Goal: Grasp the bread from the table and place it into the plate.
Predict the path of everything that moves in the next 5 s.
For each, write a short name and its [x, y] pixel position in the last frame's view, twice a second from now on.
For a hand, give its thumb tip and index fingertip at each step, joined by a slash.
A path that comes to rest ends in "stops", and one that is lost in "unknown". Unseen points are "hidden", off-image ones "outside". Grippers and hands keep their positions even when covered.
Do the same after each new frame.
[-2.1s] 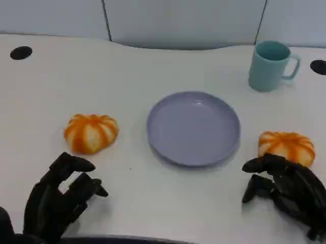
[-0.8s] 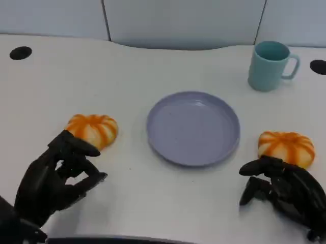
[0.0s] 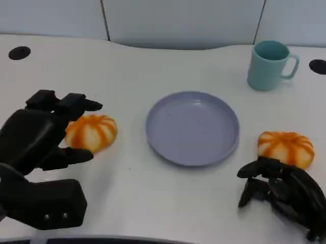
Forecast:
orange-striped bread roll: [91, 134] [91, 134] [91, 134] [91, 134] [91, 134] [92, 127] [93, 116] [99, 103] [129, 86] [183, 89] [210, 111]
left robot hand: [92, 156]/[102, 106] [95, 148]/[104, 90] [95, 144]/[102, 106] [93, 145]/[99, 117] [90, 146]/[100, 121] [90, 141]/[99, 116] [92, 132]/[97, 106] [98, 121]/[100, 93] [124, 106]/[131, 75] [173, 112]/[185, 77] [197, 131]/[213, 98]
right robot hand: [240, 206]/[238, 175] [242, 206]/[240, 174] [243, 205]/[244, 173] [243, 205]/[243, 174] [243, 205]/[244, 174] [243, 206]/[244, 174] [243, 206]/[244, 174] [243, 206]/[243, 174] [242, 206]/[241, 174] [241, 207]/[240, 175] [241, 208]/[239, 176]

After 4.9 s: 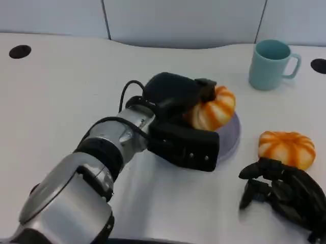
orange-striped bread roll: [210, 109] [209, 118] [202, 117] [202, 118] [198, 122] [192, 123] [188, 128] [187, 141] stops
left robot hand: [198, 129]/[213, 96] [193, 136]/[211, 107] [186, 136]/[208, 108] [185, 136]/[207, 107] [182, 136]/[203, 106] [177, 134]/[196, 104] [175, 133]/[193, 101] [175, 133]/[193, 98] [176, 122]/[188, 73] [164, 129]/[169, 78] [149, 153]/[148, 110]

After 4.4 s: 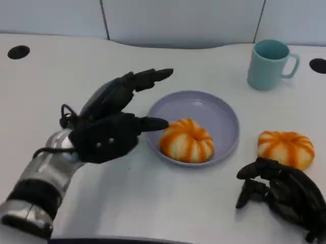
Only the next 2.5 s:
left robot hand: [168, 124]/[173, 71] [152, 149]/[152, 104] [136, 173]/[132, 137] [123, 193]/[114, 163] [118, 194]/[109, 164] [114, 195]/[103, 165]

